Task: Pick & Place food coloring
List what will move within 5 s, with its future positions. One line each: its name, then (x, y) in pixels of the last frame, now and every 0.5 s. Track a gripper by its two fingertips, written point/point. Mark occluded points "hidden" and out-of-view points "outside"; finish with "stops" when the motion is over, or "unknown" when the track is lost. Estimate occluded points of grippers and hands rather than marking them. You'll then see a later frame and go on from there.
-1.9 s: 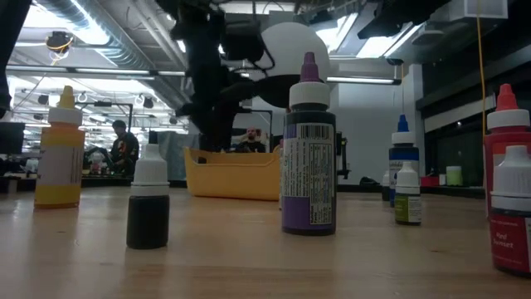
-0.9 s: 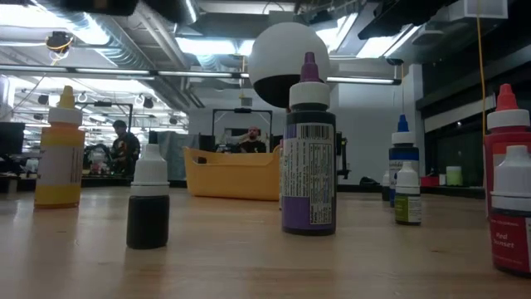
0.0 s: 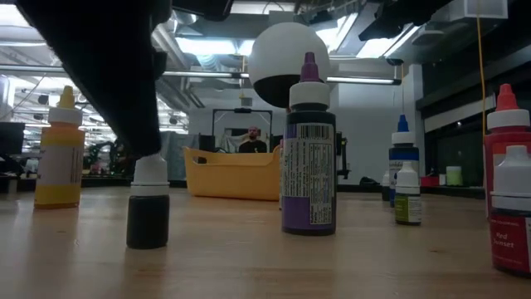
small black bottle with white cap: (149, 198) (149, 198) (149, 197) (186, 135) (248, 65) (257, 118) (251, 149) hidden hidden hidden hidden
robot's left gripper: (149, 161)/(146, 153) (147, 189)/(144, 186) (150, 198)/(149, 199) (168, 146)/(170, 141) (250, 57)/(255, 53) (253, 120)/(258, 119) (245, 164)/(249, 164) (244, 167)/(248, 167) (244, 167)/(247, 167) (243, 172)/(247, 173) (239, 180)/(243, 181)
robot's right gripper: (372, 29)/(359, 40) (372, 29)/(359, 40) (372, 29)/(359, 39) (372, 29)/(359, 39) (363, 18)/(351, 29) (354, 17)/(344, 28) (353, 26)/(345, 35) (352, 27)/(345, 35) (354, 29)/(346, 37) stops

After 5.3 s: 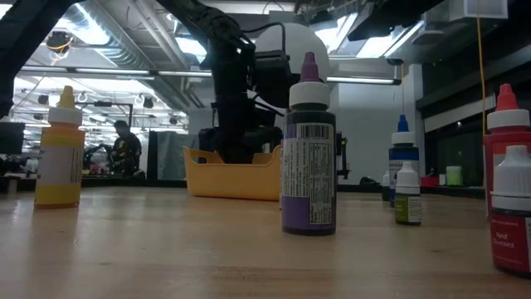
yellow food coloring bottle: (61, 151) (61, 151) (61, 151) (61, 151) (61, 151) (61, 151) (61, 151) (61, 151) (65, 151) (135, 76) (214, 47)
robot's left gripper: (240, 179)/(244, 181) (234, 180)/(240, 182) (235, 169)/(244, 170) (213, 95)/(222, 91) (109, 45)/(112, 38) (45, 107)/(36, 94) (69, 123)/(49, 107) (84, 127)/(65, 112) (84, 137)/(71, 128) (140, 68)/(134, 56) (209, 37)/(208, 26)

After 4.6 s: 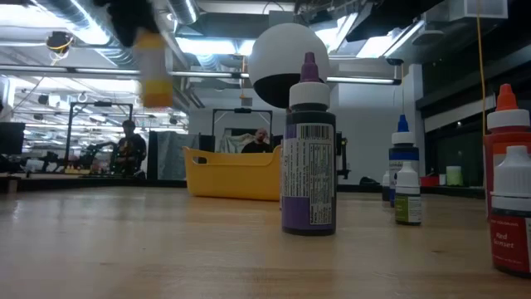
yellow food coloring bottle: (152, 57) (229, 45) (277, 111) hidden hidden hidden hidden hidden hidden hidden hidden
robot's left gripper: (162, 48)/(158, 35) (230, 34)/(231, 24) (280, 93)/(281, 88) (293, 145)/(295, 144) (292, 151)/(295, 150) (292, 132)/(296, 130) (296, 69)/(300, 65) (251, 14)/(254, 8) (244, 7)/outside stops
robot's right gripper: (351, 35)/(346, 41) (351, 35)/(345, 41) (351, 36)/(346, 41) (353, 38)/(347, 44) (353, 39)/(347, 44) (353, 38)/(347, 44) (353, 38)/(347, 43) (380, 99)/(377, 103) (398, 170)/(399, 174) (397, 194)/(399, 195) (387, 204)/(390, 204)

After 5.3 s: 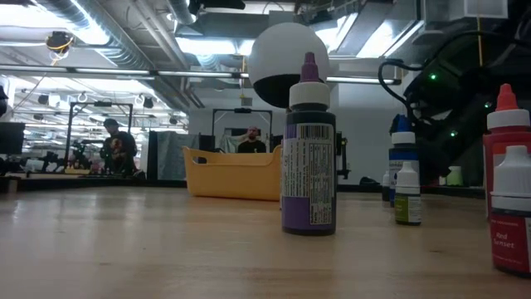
small dark bottle with white cap: (387, 186) (387, 186) (381, 181) (373, 174) (365, 167) (342, 119) hidden hidden hidden hidden hidden
robot's left gripper: (246, 7)/outside (246, 7)/outside (246, 7)/outside (245, 9)/(250, 1) (241, 22)/(246, 14) (253, 43)/(257, 35) (277, 55)/(281, 41) (307, 64)/(312, 54) (321, 69)/(326, 60) (323, 72)/(328, 63) (324, 73)/(329, 66)
robot's right gripper: (388, 205)/(390, 204) (385, 201)/(386, 202) (383, 200)/(384, 200) (383, 199)/(383, 200) (362, 179)/(362, 179) (338, 130)/(337, 131) (321, 92)/(321, 95) (322, 93)/(322, 95) (322, 93)/(322, 95) (320, 89)/(319, 91) (319, 87)/(318, 89)

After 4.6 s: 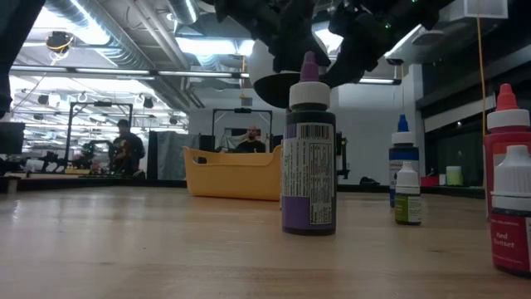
small dark bottle with white cap: hidden hidden hidden hidden (270, 61) (256, 110) (246, 147) hidden hidden hidden hidden
robot's left gripper: (325, 73)/(330, 64) (324, 74)/(327, 68) (322, 75)/(324, 72) (326, 66)/(327, 63) (286, 51)/(287, 49) (246, 117)/(248, 115) (257, 149)/(259, 149) (254, 164)/(256, 165) (255, 165)/(258, 165) (257, 172)/(260, 172) (252, 173)/(256, 174)
robot's right gripper: (319, 87)/(318, 90) (319, 87)/(318, 89) (319, 87)/(319, 90) (320, 83)/(318, 88) (350, 76)/(347, 80) (369, 55)/(368, 61) stops

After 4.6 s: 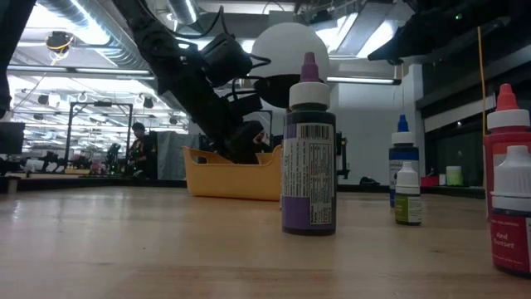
robot's left gripper: (257, 172)/(259, 172) (252, 173)/(256, 175) (265, 156)/(269, 158) (255, 92)/(257, 92) (236, 64)/(237, 63) (225, 74)/(225, 73) (233, 67)/(235, 66) (238, 62)/(240, 60) (240, 59)/(242, 57) (241, 58)/(244, 55) (241, 55)/(244, 53)
robot's right gripper: (370, 58)/(367, 59) (370, 58)/(367, 59) (370, 58)/(367, 59) (370, 59)/(367, 60) (399, 32)/(380, 36) (444, 14)/(403, 29) outside outside outside outside outside

